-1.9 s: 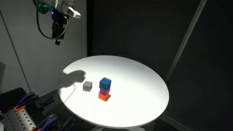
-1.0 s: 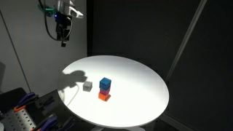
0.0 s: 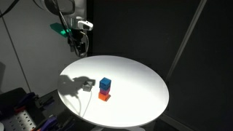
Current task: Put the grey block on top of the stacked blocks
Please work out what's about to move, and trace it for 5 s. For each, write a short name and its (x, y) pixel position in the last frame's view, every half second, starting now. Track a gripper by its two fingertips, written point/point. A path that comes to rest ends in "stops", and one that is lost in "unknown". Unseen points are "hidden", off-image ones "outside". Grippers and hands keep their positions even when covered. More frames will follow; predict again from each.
gripper: (80, 58)/(73, 52) (85, 65)/(77, 60) (89, 71)/(80, 66) (92, 75)/(82, 72) (92, 80)/(83, 76) (92, 80)/(83, 76) (93, 81)/(83, 77) (95, 83)/(85, 79) (93, 83)/(83, 80) (92, 84)/(81, 80) (92, 86)/(82, 82)

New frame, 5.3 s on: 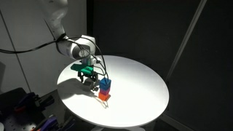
grey block: (87, 86) (88, 86) (89, 86) (90, 81) (91, 76) (92, 72) (93, 68) (96, 68) (101, 70) (104, 73) (107, 76)
gripper: (93, 85)/(83, 82) (92, 87)/(85, 85) (92, 86)/(87, 84) (94, 81)/(88, 80) (94, 75)/(88, 74) (95, 70)/(89, 69) (96, 67)/(90, 66) (100, 68)/(94, 66) (104, 70)/(98, 67) (108, 74)/(103, 71) (110, 77)/(105, 74)

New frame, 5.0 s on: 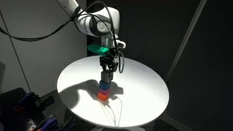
gripper: (110, 77)/(105, 74) (111, 78)/(104, 73) (109, 76)/(100, 71) (104, 69)/(95, 65) (101, 66)/(92, 62) (95, 66)/(85, 62) (89, 64)/(78, 61) (87, 58)/(75, 55) (83, 56)/(71, 51) stops

